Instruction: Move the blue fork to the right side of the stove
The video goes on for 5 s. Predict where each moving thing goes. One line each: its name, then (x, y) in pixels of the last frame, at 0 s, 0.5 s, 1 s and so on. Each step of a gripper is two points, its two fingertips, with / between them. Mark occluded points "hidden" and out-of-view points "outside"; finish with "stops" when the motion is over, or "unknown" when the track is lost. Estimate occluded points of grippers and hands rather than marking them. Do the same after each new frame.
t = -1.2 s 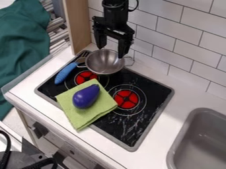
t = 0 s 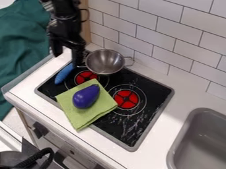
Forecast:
fork with blue handle: (71, 68) (71, 68) (71, 68) (71, 68) (70, 69) (69, 69) (62, 66) (56, 62) (73, 61) (112, 71) (130, 87)
black robot gripper: (57, 56)/(77, 66) (56, 61)/(76, 70) (55, 65)/(75, 74) (54, 70)/(73, 78) (56, 72)/(71, 78) (58, 73)/(69, 77) (52, 71)/(63, 75) (45, 68)/(57, 72) (62, 66)/(74, 71) (102, 76)/(114, 82) (118, 90)/(131, 98)

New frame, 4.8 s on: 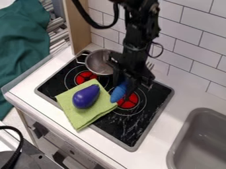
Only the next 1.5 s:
fork with blue handle: (128, 84) (133, 92) (139, 99) (143, 106)
black robot gripper: (116, 88)/(129, 95) (120, 93)/(136, 102) (123, 98)/(143, 110) (126, 103)/(149, 116)

